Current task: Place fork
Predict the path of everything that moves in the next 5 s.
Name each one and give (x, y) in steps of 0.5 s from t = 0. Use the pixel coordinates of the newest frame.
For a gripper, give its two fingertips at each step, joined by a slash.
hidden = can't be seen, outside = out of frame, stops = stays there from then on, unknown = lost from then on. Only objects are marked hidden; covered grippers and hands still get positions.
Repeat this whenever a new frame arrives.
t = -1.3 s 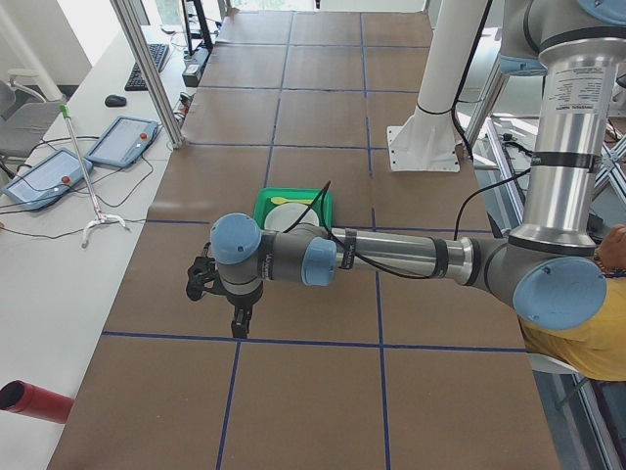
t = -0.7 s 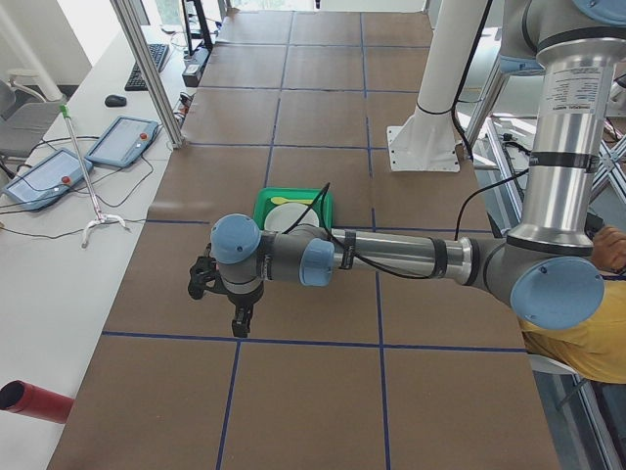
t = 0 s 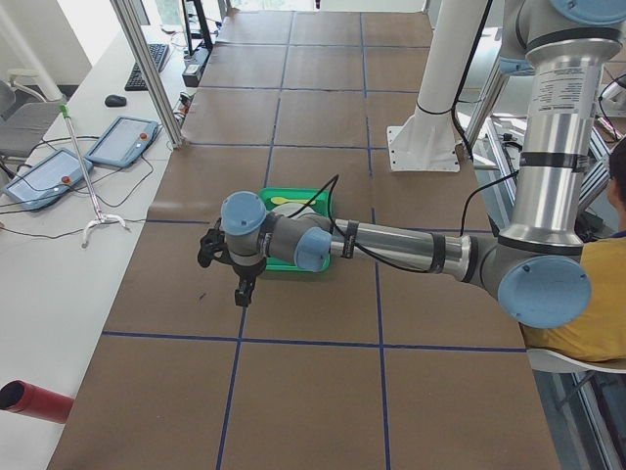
robot's left gripper: (248, 300)/(258, 269) (266, 253)/(272, 226) (281, 239)/(283, 215) (284, 233)/(285, 212) (286, 234)/(287, 215) (288, 237)/(289, 220) (289, 238)/(289, 223) (289, 238)/(290, 226) (290, 235)/(290, 231) (290, 230)/(290, 227) (295, 240)/(295, 237)

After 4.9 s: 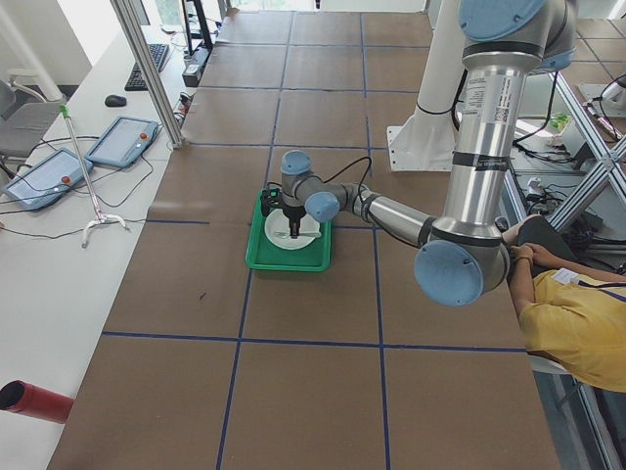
pale plastic fork: (297, 234) (298, 247) (297, 256) (292, 257) (288, 258) (288, 259) (288, 259) hidden hidden hidden hidden
robot's left gripper: (293, 234)/(293, 231) (296, 255)/(296, 251) (295, 259)/(296, 256) (288, 257)/(289, 253) (285, 261)/(285, 257) (286, 262)/(287, 253) (274, 258)/(276, 238) (266, 266)/(269, 244) (249, 315)/(259, 289) (248, 334)/(259, 305) (266, 348)/(278, 313)

